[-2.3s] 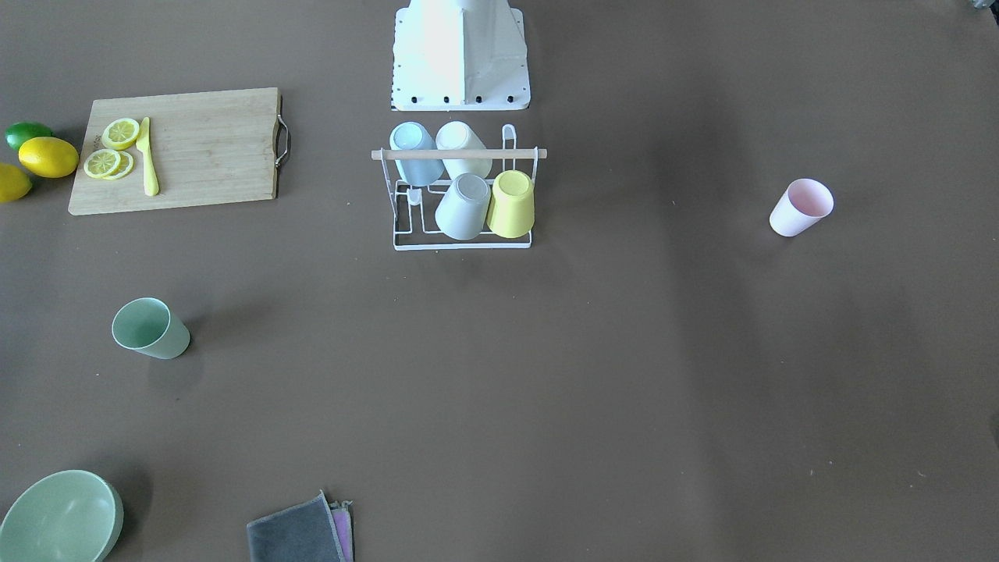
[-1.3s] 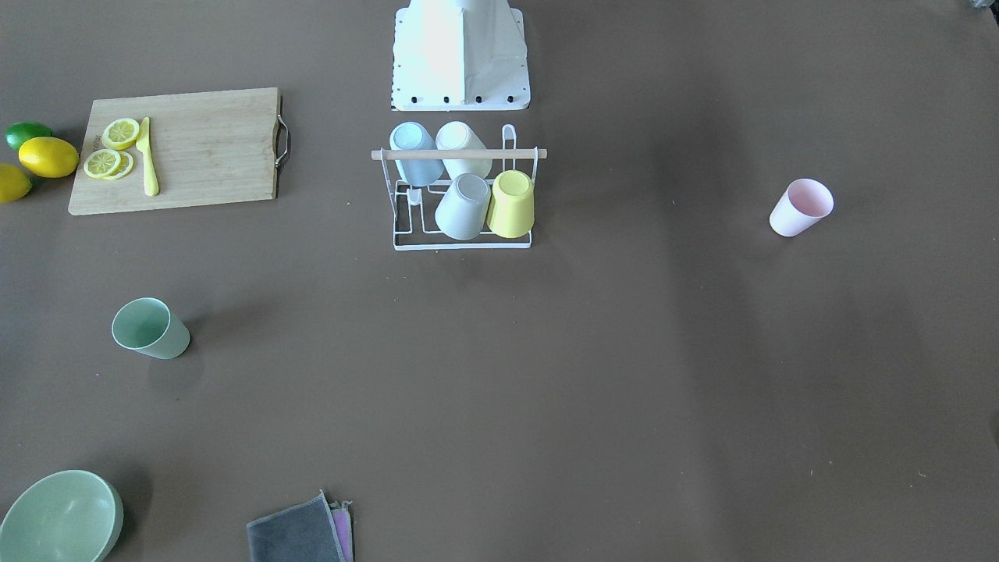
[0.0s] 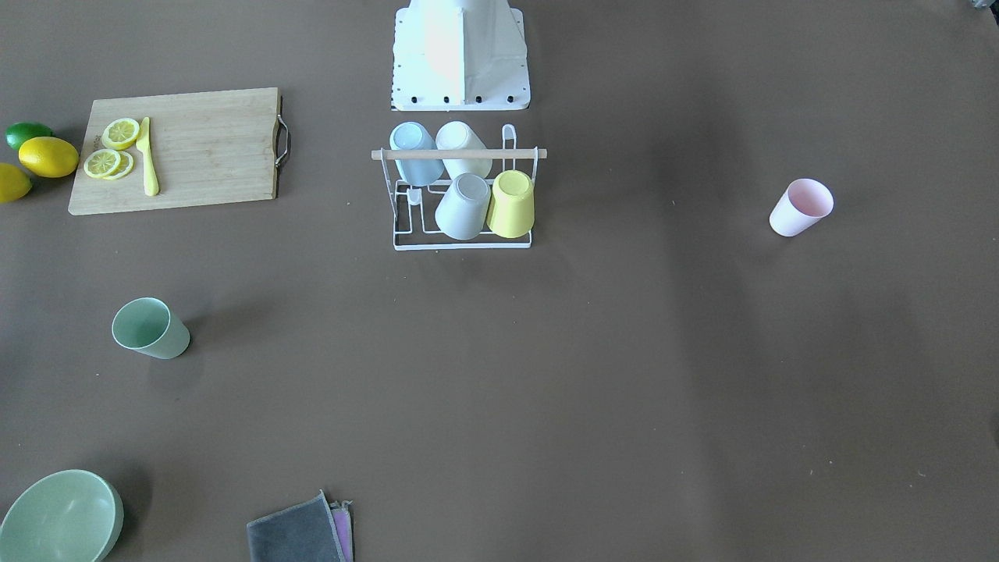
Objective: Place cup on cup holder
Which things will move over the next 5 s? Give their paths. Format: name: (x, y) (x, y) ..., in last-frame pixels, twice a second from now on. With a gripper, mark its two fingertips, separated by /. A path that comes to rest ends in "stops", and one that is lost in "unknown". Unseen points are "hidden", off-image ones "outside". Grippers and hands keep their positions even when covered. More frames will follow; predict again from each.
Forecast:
robot's left gripper: outside outside outside outside outside/(942, 221) (943, 234)/(877, 223) (902, 250)/(842, 236) (848, 253)/(795, 239) (832, 248)/(781, 237) (816, 239)/(766, 229) (809, 225)/(760, 217)
robot's right gripper: outside outside (61, 276)/outside (142, 270)/(65, 301) (140, 304)/(82, 354) (169, 325)/(128, 381) (195, 320)/(168, 377) (190, 316)/(173, 374) (183, 316)/(171, 374) (178, 314)/(164, 372) (166, 310)/(151, 367)

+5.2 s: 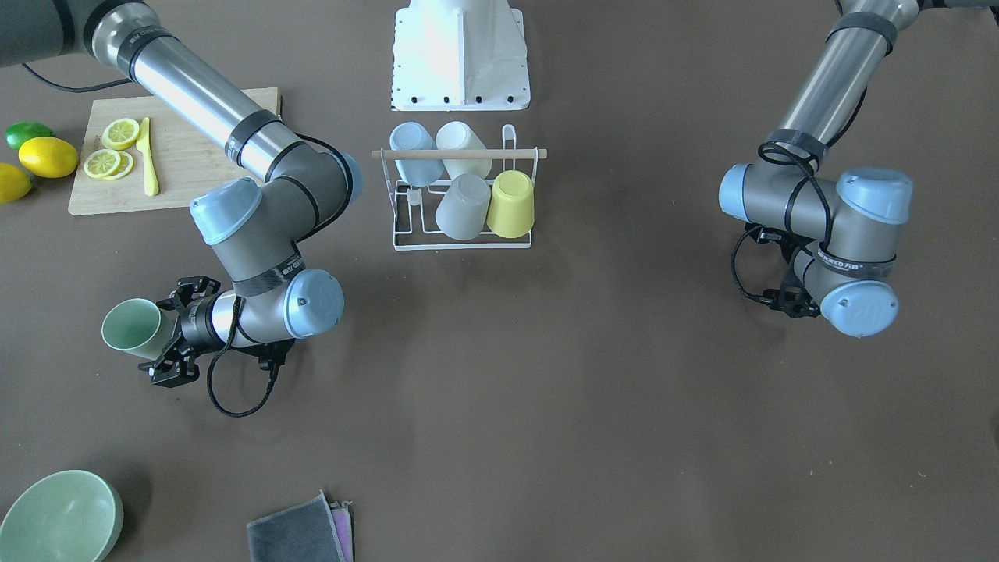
green cup: (142, 329) (141, 328) (138, 327) (132, 326) (127, 325) (108, 325) (74, 325) (40, 325) (51, 321) (97, 305) (155, 279)
pink cup: hidden hidden hidden hidden hidden (823, 216) (784, 234) (745, 251) (678, 234) (630, 188) (613, 133)
robot's left gripper: (808, 222)/(759, 213) (810, 219)/(762, 209) (813, 218)/(767, 207) (814, 207)/(779, 198) (837, 207)/(801, 195) (862, 234)/(822, 218) (861, 260)/(817, 237) (788, 284)/(744, 258) (674, 267)/(633, 236) (618, 217)/(581, 174) (607, 158)/(578, 109)
robot's right gripper: (161, 308)/(146, 365) (153, 304)/(138, 361) (151, 301)/(136, 357) (149, 300)/(134, 356) (139, 299)/(124, 354) (135, 301)/(120, 356) (115, 310)/(102, 352) (61, 316)/(44, 362) (46, 299)/(24, 347) (92, 291)/(65, 340) (163, 273)/(131, 320)

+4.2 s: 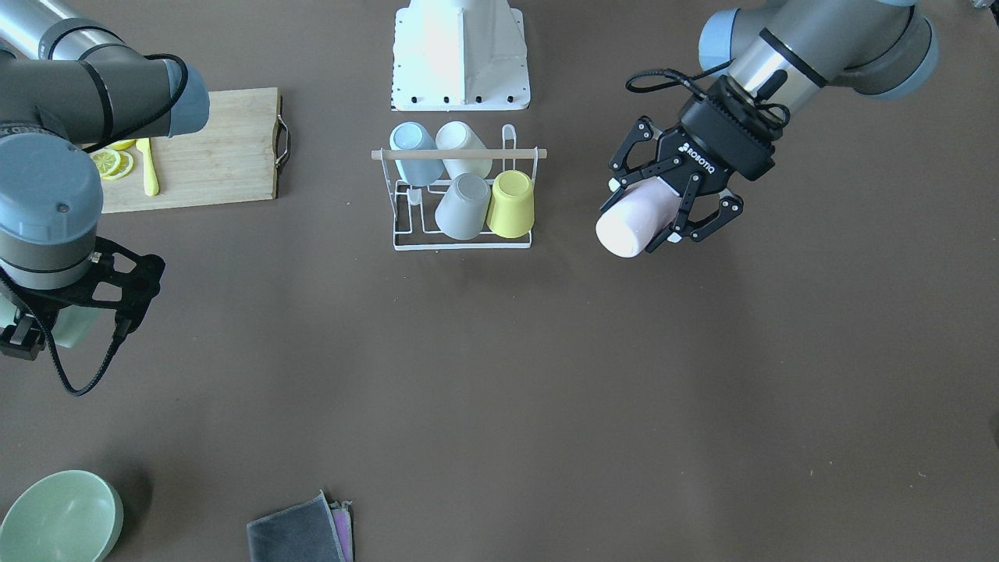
green cup: (67, 318) (125, 292) (183, 266) (275, 225) (367, 183) (398, 174) (411, 175) stops
pink cup: (638, 217) (622, 162) (605, 107) (565, 94) (526, 80) (515, 87) (513, 100) (511, 113) stops
robot's left gripper: (644, 248)/(604, 212) (604, 189)/(571, 142) (602, 140)/(575, 92) (532, 114)/(505, 76) (525, 91)/(494, 60) (515, 108)/(484, 79) (516, 121)/(485, 93) (517, 130)/(487, 103) stops
robot's right gripper: (61, 295)/(37, 344) (122, 284)/(94, 333) (213, 254)/(181, 302) (303, 204)/(271, 253) (416, 172)/(386, 216) (450, 170)/(421, 211) (462, 173)/(433, 211) (457, 177)/(429, 214) (455, 170)/(426, 208) (449, 180)/(419, 216) (452, 190)/(422, 225)

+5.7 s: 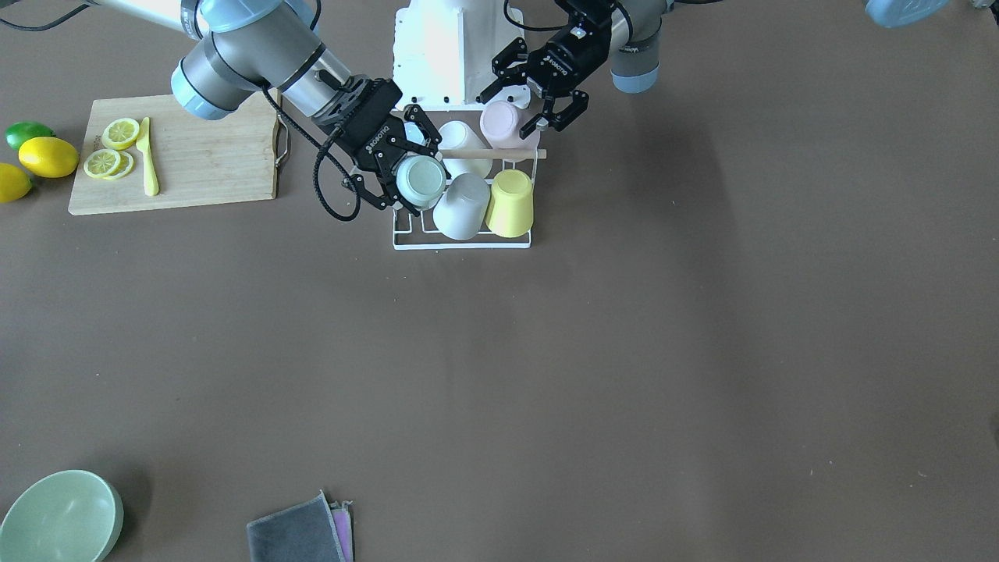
green cup: (418, 181) (414, 191) (410, 202) stops
robot's left gripper: (516, 134)/(483, 105) (532, 116)/(489, 77) (536, 115)/(492, 73) (564, 192)/(521, 147) (633, 239)/(587, 197) (701, 253)/(649, 223) (854, 256)/(796, 246) (938, 233)/(882, 227) outside/(977, 192) outside outside
robot's right gripper: (449, 181)/(420, 215) (447, 170)/(409, 216) (441, 174)/(401, 219) (408, 171)/(358, 214) (311, 196)/(243, 233) (187, 241)/(101, 264) (82, 241)/outside outside outside outside outside

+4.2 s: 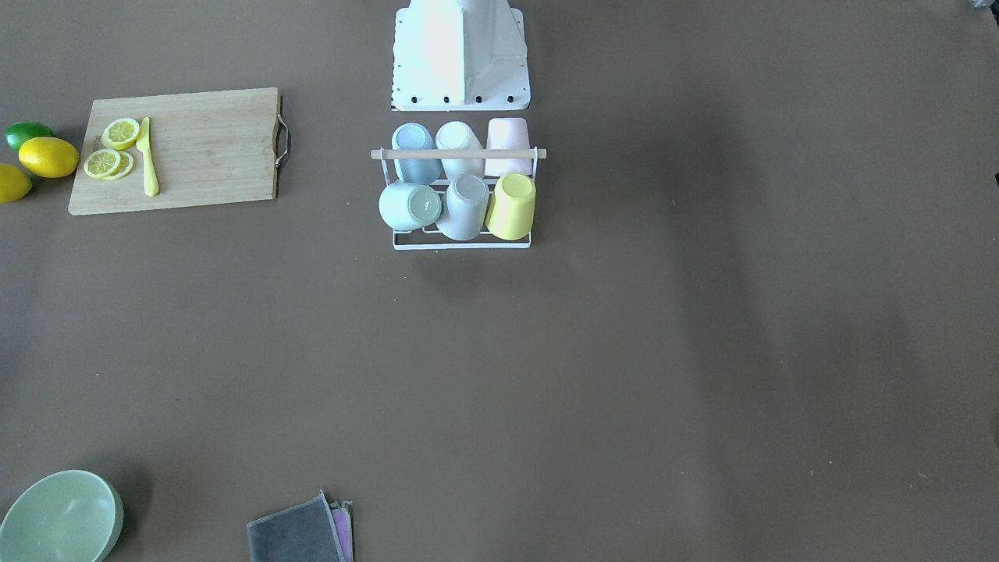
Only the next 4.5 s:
robot's left gripper: outside/(997, 183) outside outside stops

